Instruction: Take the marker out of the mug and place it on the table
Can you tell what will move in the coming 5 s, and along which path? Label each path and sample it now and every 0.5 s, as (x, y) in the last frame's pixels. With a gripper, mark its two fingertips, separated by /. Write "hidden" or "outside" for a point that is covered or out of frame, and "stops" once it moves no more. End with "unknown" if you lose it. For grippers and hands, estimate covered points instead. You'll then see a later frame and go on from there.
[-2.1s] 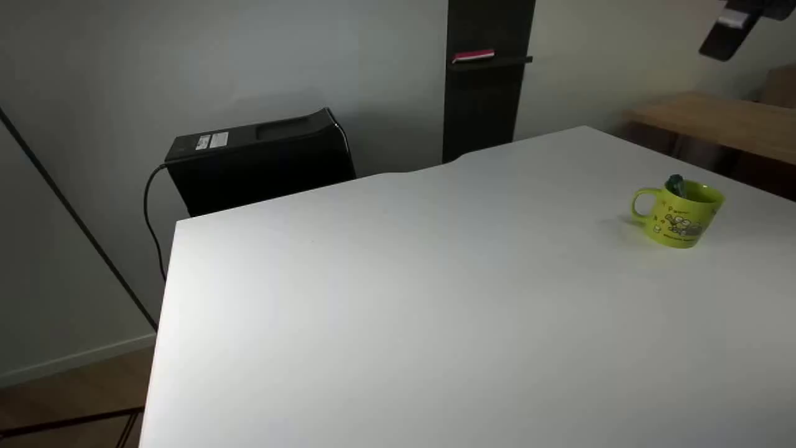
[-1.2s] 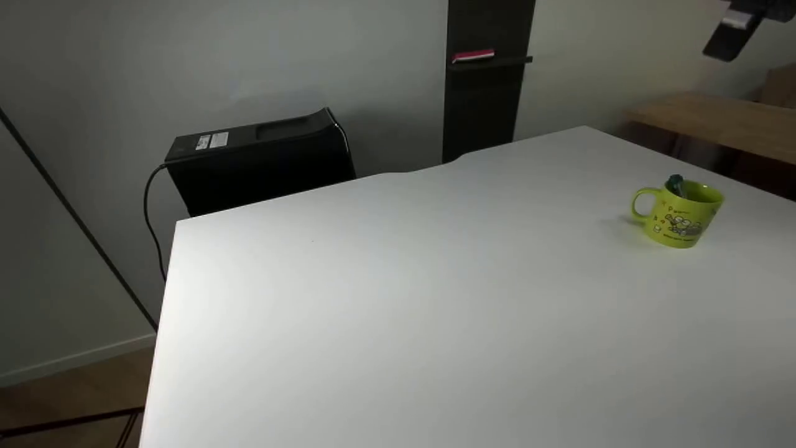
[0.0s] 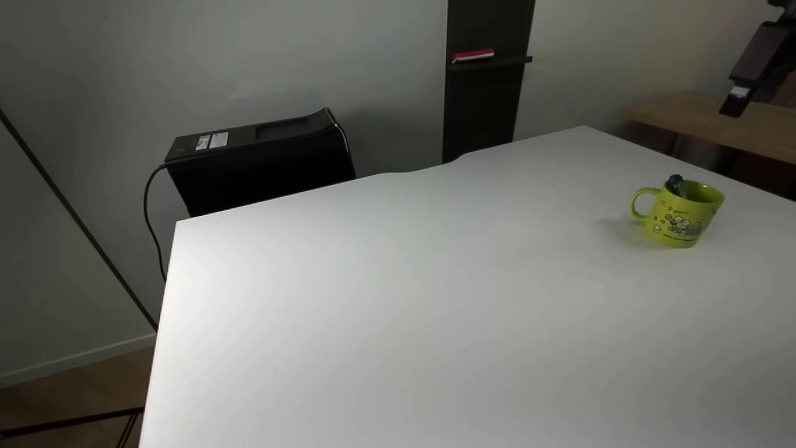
gripper: (759, 99)/(731, 113) (746, 114)/(720, 121) (738, 122)/(711, 126) (706, 137)/(680, 141) (705, 137)/(679, 140) (708, 144)/(682, 148) (709, 161)/(684, 165) (695, 172)/(671, 177) (688, 179)/(664, 186) (689, 173)/(664, 180) (693, 172)/(666, 179)

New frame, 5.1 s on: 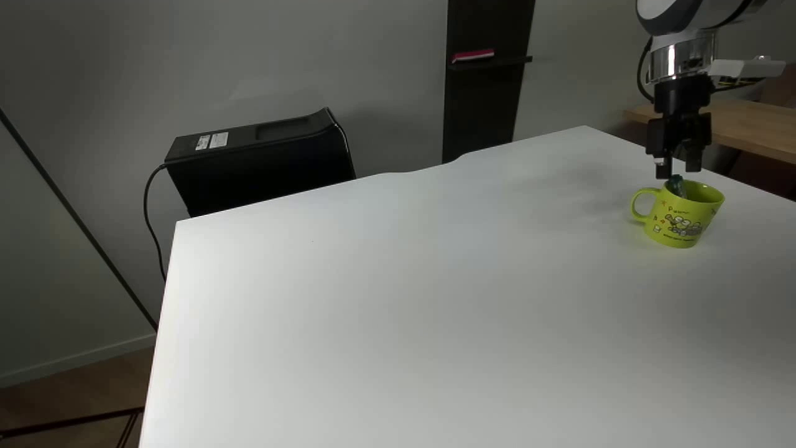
green marker: (679, 204) (679, 204) (679, 204) (682, 204) (695, 204) (691, 197) (682, 172) (671, 143) (641, 125) (573, 162) (528, 192)
gripper: (693, 172)/(666, 179) (696, 172)/(668, 179) (700, 173)/(672, 180) (699, 180)/(683, 184) (703, 181)/(696, 183) (699, 176)/(691, 179) (685, 159)/(677, 161) (676, 121)/(669, 123) (648, 96)/(641, 98) (580, 145)/(574, 149) (534, 173)/(527, 179)

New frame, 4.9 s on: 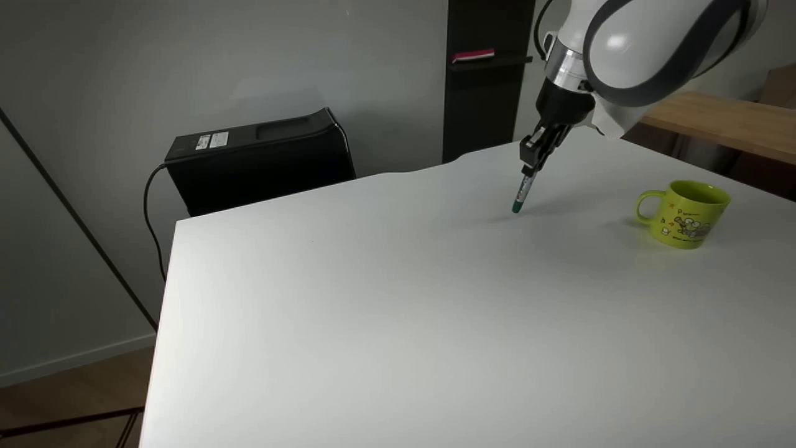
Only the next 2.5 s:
green marker: (525, 188) (548, 218) (570, 247) (589, 256) (590, 262) (590, 263)
gripper: (535, 168)/(528, 174) (555, 208)/(548, 215) (599, 259)/(593, 266) (629, 250)/(616, 261) (626, 225)/(599, 245) (613, 184)/(577, 196)

